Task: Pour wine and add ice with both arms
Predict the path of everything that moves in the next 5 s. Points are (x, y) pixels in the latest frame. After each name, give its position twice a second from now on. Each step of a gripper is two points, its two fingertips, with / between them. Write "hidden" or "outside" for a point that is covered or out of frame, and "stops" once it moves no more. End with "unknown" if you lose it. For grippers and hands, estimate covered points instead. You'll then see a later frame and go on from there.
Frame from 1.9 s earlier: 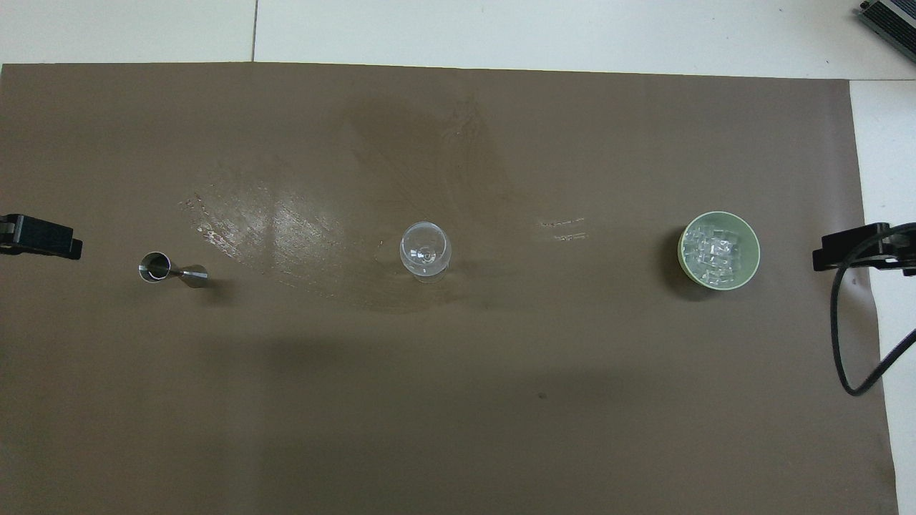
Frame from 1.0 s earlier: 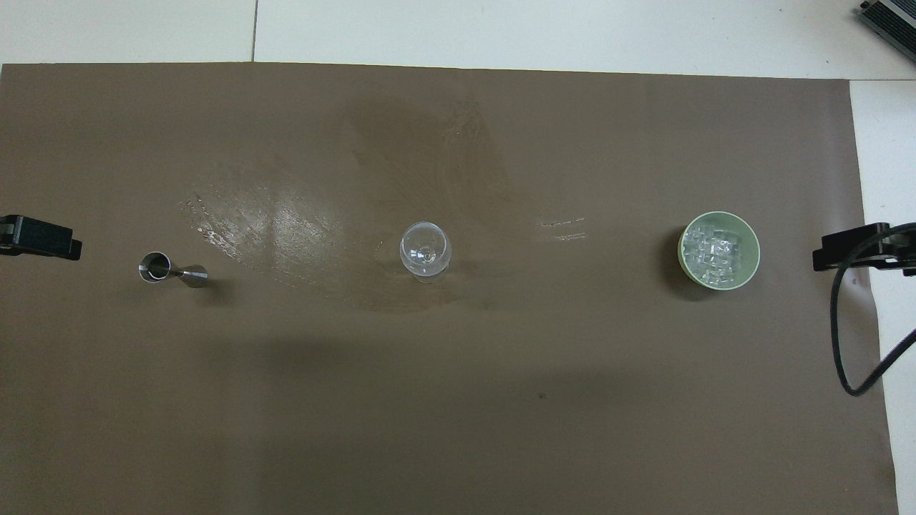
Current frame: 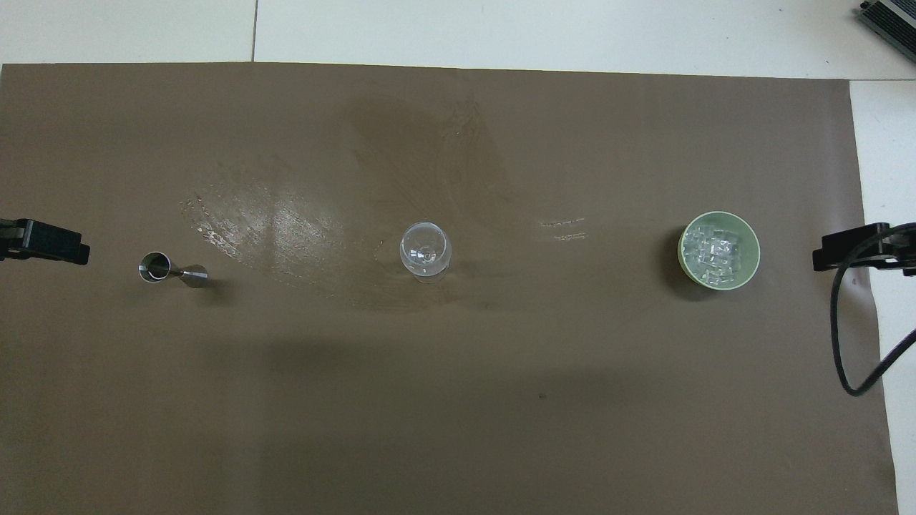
robot's left gripper: (81, 254)/(3, 251) (91, 255)/(14, 250) (96, 255)/(19, 249) (96, 255)/(19, 249) (96, 255)/(19, 249) (96, 255)/(19, 249) (96, 255)/(19, 249) (96, 255)/(19, 249) (96, 254)/(19, 249) (97, 254)/(20, 251) (101, 262)/(24, 264)

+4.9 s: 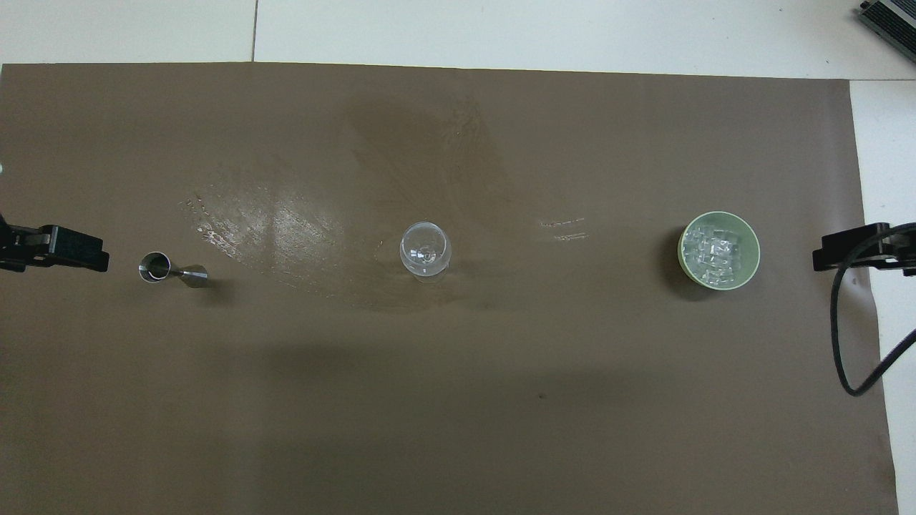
robot's left gripper: (100, 261)/(23, 261) (104, 270)/(28, 280) (92, 266)/(25, 289) (70, 254)/(17, 287) (64, 244)/(24, 284) (74, 244)/(47, 291) (92, 252)/(82, 301) (133, 254)/(128, 305) (160, 253)/(157, 303) (156, 244)/(158, 295) (161, 239)/(165, 289)

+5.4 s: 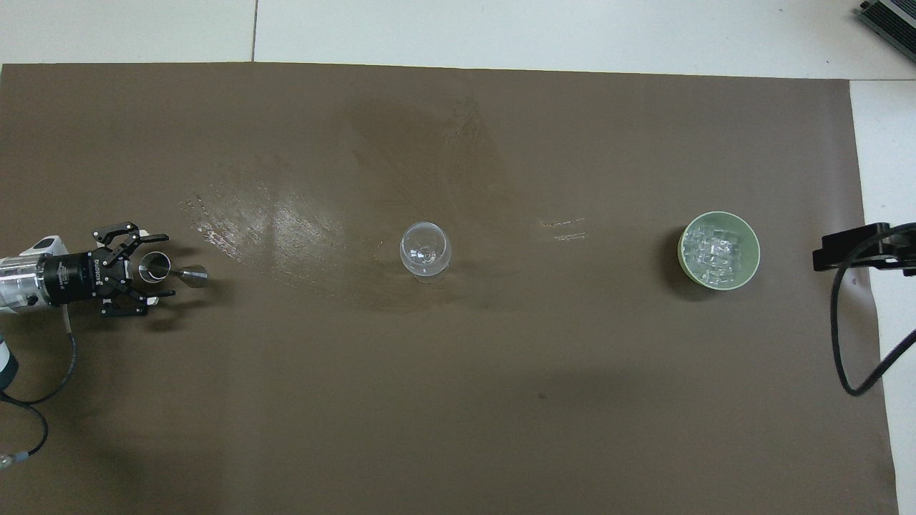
steel jigger: (173, 270) (173, 270) (173, 270) (173, 267) (171, 267) (167, 263) (174, 251) (223, 248) (270, 223) (313, 200) (340, 206)
robot's left gripper: (166, 238)/(172, 289) (177, 245)/(184, 295) (185, 255)/(189, 283) (186, 260)/(188, 272) (185, 261)/(187, 273) (179, 256)/(180, 268) (186, 245)/(187, 258) (236, 240)/(235, 254) (283, 218)/(282, 232) (317, 196)/(318, 211) (347, 195)/(348, 210)

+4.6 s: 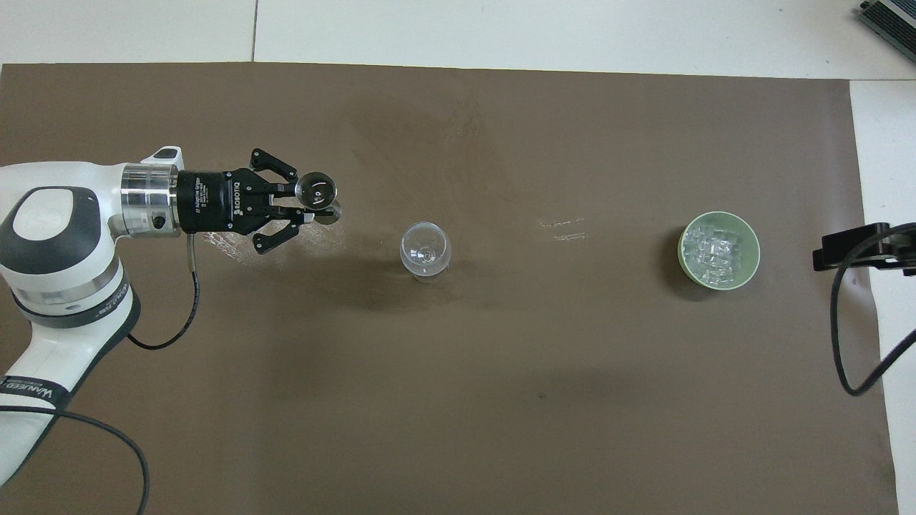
steel jigger: (319, 196) (344, 208) (367, 217) (381, 217) (385, 222) (388, 228) (389, 231) (389, 233) (396, 238) stops
robot's left gripper: (326, 194)/(326, 208) (349, 198)/(349, 213) (365, 207)/(364, 222) (376, 208)/(376, 223) (374, 211)/(374, 225) (379, 217)/(377, 232) (383, 221)/(381, 235) (378, 218)/(376, 232) (386, 222)/(382, 236) stops

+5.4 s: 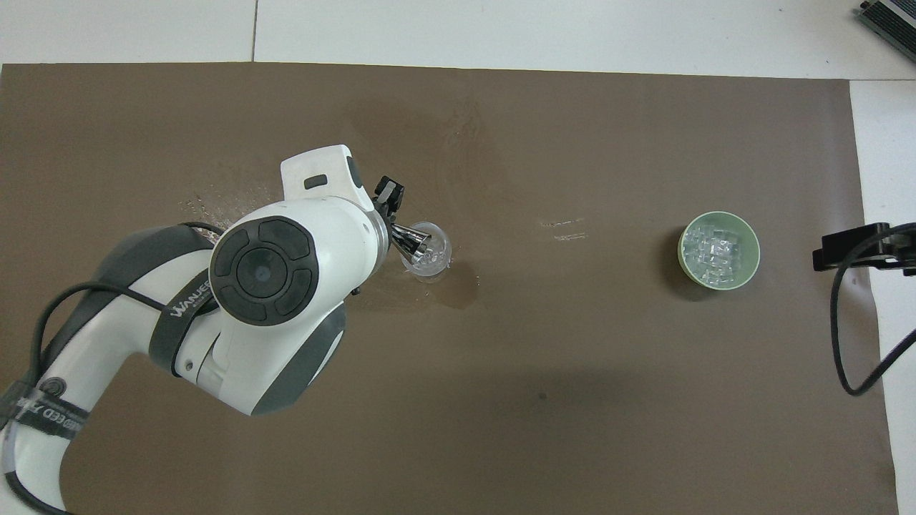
steel jigger: (401, 237) (395, 226) (388, 216) (386, 212) (385, 210) (363, 203) (322, 209) (280, 222) (271, 233) (268, 247) (256, 267)
robot's left gripper: (387, 215)/(380, 228) (381, 203)/(374, 216) (372, 189)/(363, 201) (375, 186)/(366, 198) (370, 187)/(363, 200) (350, 186)/(346, 200) (288, 189)/(286, 203) (276, 210)/(274, 224) (267, 222)/(267, 236) (270, 237)/(269, 251) (263, 255)/(263, 269)
robot's right gripper: (904, 266)/(821, 261) (904, 266)/(821, 261) (904, 266)/(821, 261) (903, 272)/(820, 267) (902, 273)/(819, 268) (904, 272)/(820, 267) (884, 242)/(805, 237) (808, 233)/(743, 242) (764, 225)/(709, 239) (748, 237)/(697, 248) (741, 243)/(704, 251)

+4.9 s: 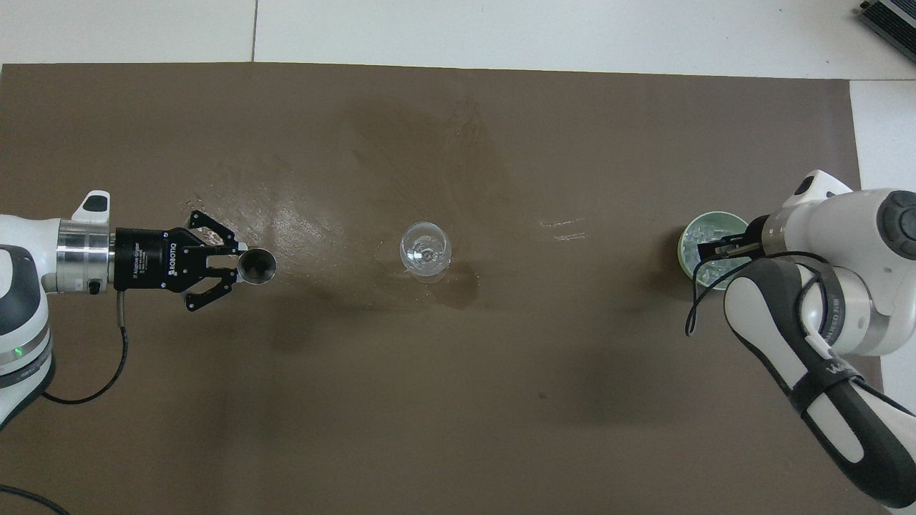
steel jigger: (256, 266) (255, 270) (231, 267) (203, 268) (165, 272) (175, 278) (188, 282) (193, 280) (189, 279) (183, 275) (180, 273)
robot's left gripper: (264, 252)/(263, 266) (263, 258)/(263, 271) (238, 259)/(239, 272) (215, 257)/(217, 270) (180, 262)/(183, 274) (187, 268)/(190, 280) (197, 272)/(201, 284) (203, 272)/(207, 283) (192, 265)/(197, 278) (170, 250)/(186, 299) (148, 288)/(135, 334)
robot's right gripper: (741, 242)/(700, 250) (736, 245)/(707, 251) (733, 248)/(707, 253) (725, 251)/(713, 253) (739, 236)/(727, 238) (700, 204)/(686, 203) (572, 204)/(557, 200) (472, 219)/(457, 214) (439, 234)/(424, 229) (433, 242)/(419, 238) (432, 239)/(417, 234)

